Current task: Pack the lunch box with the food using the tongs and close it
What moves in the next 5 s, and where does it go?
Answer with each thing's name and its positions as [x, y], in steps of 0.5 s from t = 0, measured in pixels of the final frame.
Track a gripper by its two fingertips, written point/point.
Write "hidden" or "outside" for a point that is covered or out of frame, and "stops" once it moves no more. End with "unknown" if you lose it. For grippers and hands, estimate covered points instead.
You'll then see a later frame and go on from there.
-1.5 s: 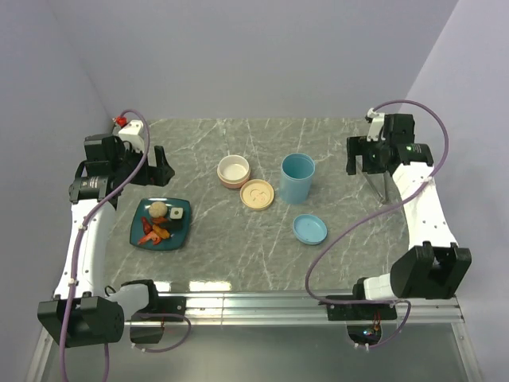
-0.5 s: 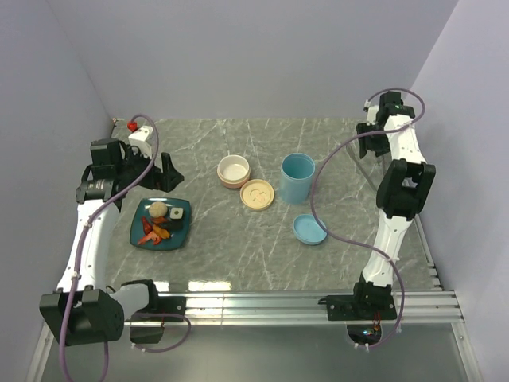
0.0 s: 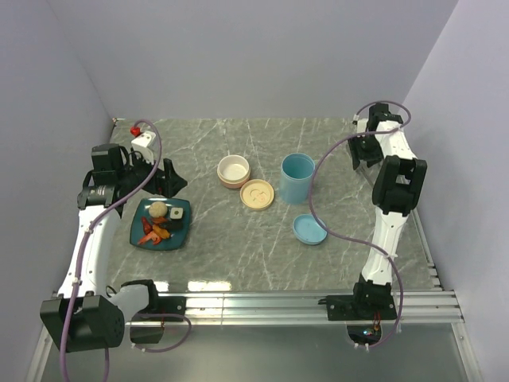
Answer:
metal tongs: [375, 172] [372, 161] [370, 151] [354, 127] [309, 100] [268, 92] [247, 100] [239, 103] [234, 107] [232, 109] [231, 112]
robot's left gripper: [165, 173]/[186, 182] [165, 173]/[186, 180] [164, 172]/[186, 179] [166, 156]/[187, 165] [177, 138]/[192, 153] [225, 144]/[227, 159] [247, 157]/[245, 173] [248, 143]/[248, 154] [249, 140]/[249, 147] [246, 134]/[246, 139] [245, 133]/[247, 137]
robot's right gripper: [354, 169]/[367, 167] [356, 171]/[364, 170] [356, 170]/[356, 170] [358, 120]/[358, 120] [315, 95]/[315, 95] [254, 100]/[254, 100] [242, 106]/[242, 106] [230, 105]/[230, 105] [226, 112]/[226, 112] [225, 114]/[225, 114] [223, 115]/[223, 115]

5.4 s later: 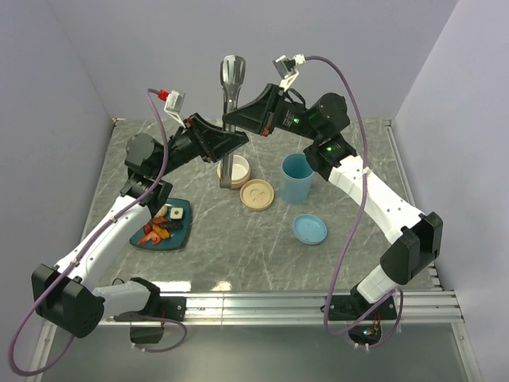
metal tongs: [230, 114] [229, 116] [221, 124] [204, 134] [190, 164] [169, 187] [146, 206] [135, 216] stops
robot's left gripper: [245, 133]/[247, 136] [244, 134]/[246, 136] [234, 138]/[237, 139] [203, 148]/[210, 151] [183, 178]/[195, 186] [151, 196]/[164, 205] [125, 215]/[137, 223] [120, 225]/[131, 232] [121, 227]/[131, 234] [120, 228]/[131, 235] [123, 231]/[129, 235]
robot's right gripper: [222, 116]/[222, 116] [222, 118]/[222, 118] [233, 108]/[236, 107] [261, 121]/[270, 115] [284, 145]/[298, 137] [289, 164]/[304, 155] [291, 173]/[307, 164] [292, 173]/[308, 165] stops

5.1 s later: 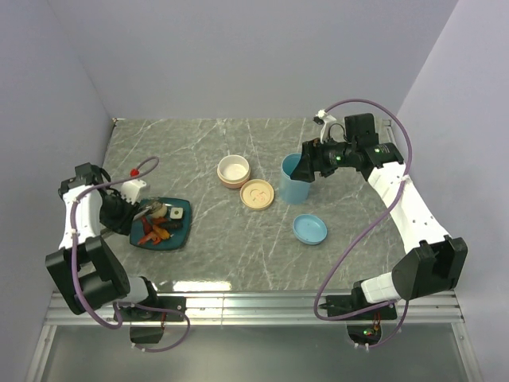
metal tongs: [133, 218] [131, 192] [182, 163] [202, 166] [208, 170] [209, 172] [213, 168] [188, 169] [156, 201] [152, 220] [152, 224]
round beige bun: [158, 209] [160, 179] [213, 152] [230, 160] [236, 167] [234, 170] stops
robot's left gripper: [123, 229]/[129, 233] [125, 202]/[130, 205] [180, 170]/[184, 174] [201, 175]/[204, 178] [204, 178]/[208, 182] [204, 181]/[208, 186] [202, 174]/[212, 184] [180, 172]/[192, 184] [146, 211]/[159, 222] [140, 227]/[153, 236] [142, 232]/[154, 239]
robot's right gripper: [291, 176]/[307, 168] [291, 175]/[306, 169] [292, 174]/[308, 168] [302, 169]/[324, 164] [308, 166]/[332, 161] [310, 166]/[334, 161] [309, 167]/[333, 161] [307, 168]/[329, 163] [304, 171]/[325, 166] [303, 175]/[324, 169] [304, 176]/[324, 171]

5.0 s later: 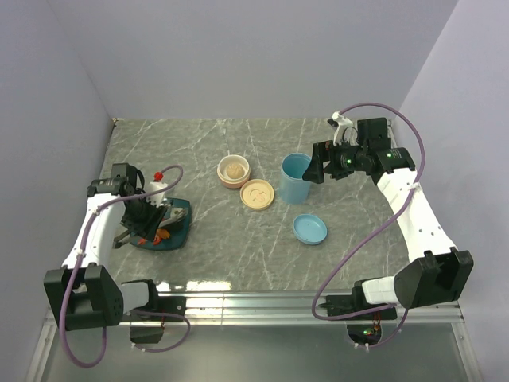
metal tongs: [152, 224] [152, 226] [151, 227] [155, 220] [177, 187] [212, 165] [262, 162] [263, 163] [246, 163] [167, 201] [150, 229]
sushi roll piece: [177, 214] [177, 214] [175, 213] [180, 206] [205, 174] [243, 154] [294, 157] [296, 167] hidden hidden hidden
robot's left gripper: [142, 232]/[153, 239] [141, 235]/[153, 242] [142, 235]/[152, 241] [142, 232]/[151, 236] [149, 203]/[157, 209] [209, 163]/[215, 170] [253, 168]/[257, 176] [256, 168]/[262, 179] [236, 163]/[243, 174] [157, 206]/[166, 216] [143, 238]/[151, 249]
robot's right gripper: [304, 176]/[324, 171] [304, 176]/[324, 171] [303, 177]/[323, 172] [302, 177]/[322, 172] [302, 177]/[322, 171] [315, 158]/[337, 153] [331, 149]/[354, 147] [330, 150]/[353, 148] [328, 150]/[350, 148] [326, 152]/[347, 150] [325, 153]/[345, 151]

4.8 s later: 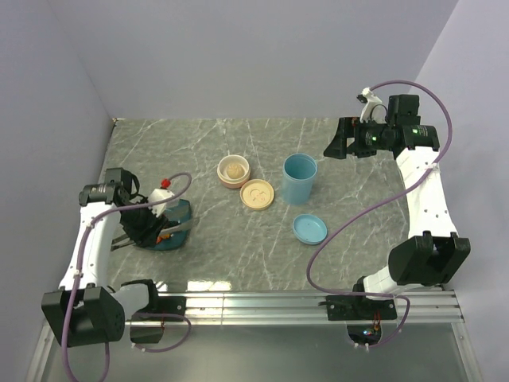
metal tongs: [151, 230] [148, 228] [145, 226] [145, 222] [146, 215] [167, 184] [229, 160] [268, 157] [272, 162] [252, 159] [182, 177]
dark spiky sea cucumber: [170, 225] [170, 225] [170, 225] [170, 222] [171, 214] [200, 178] [264, 152] [301, 150] hidden hidden hidden
robot's left gripper: [147, 235]/[155, 245] [133, 236]/[140, 247] [128, 229]/[134, 241] [129, 225]/[133, 235] [130, 221]/[133, 228] [152, 190]/[155, 198] [226, 157]/[230, 164] [265, 169]/[268, 175] [264, 172]/[269, 180] [256, 165]/[263, 176] [163, 177]/[173, 186]
robot's right gripper: [325, 153]/[345, 151] [325, 153]/[345, 151] [324, 154]/[345, 152] [324, 154]/[344, 153] [323, 155]/[343, 153] [323, 152]/[343, 151] [325, 154]/[346, 152] [334, 143]/[359, 144] [341, 138]/[367, 137] [338, 143]/[363, 140] [333, 147]/[356, 144]

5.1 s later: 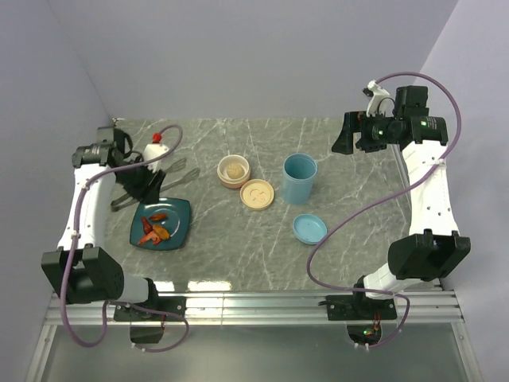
metal tongs: [157, 185] [144, 201] [134, 215] [134, 213] [136, 193] [201, 164] [257, 154] [271, 161] [248, 160] [191, 184] [133, 215]
small reddish-brown sausage: [158, 216] [158, 216] [158, 216] [158, 212] [161, 188] [232, 157] [291, 147] hidden hidden hidden hidden
robot's left gripper: [150, 192]/[159, 201] [124, 221]/[132, 232] [116, 221]/[122, 231] [117, 228]/[121, 235] [123, 200]/[127, 206] [192, 161]/[195, 167] [257, 160]/[260, 165] [262, 170]/[266, 179] [248, 167]/[253, 177] [156, 187]/[165, 195] [121, 230]/[133, 236]

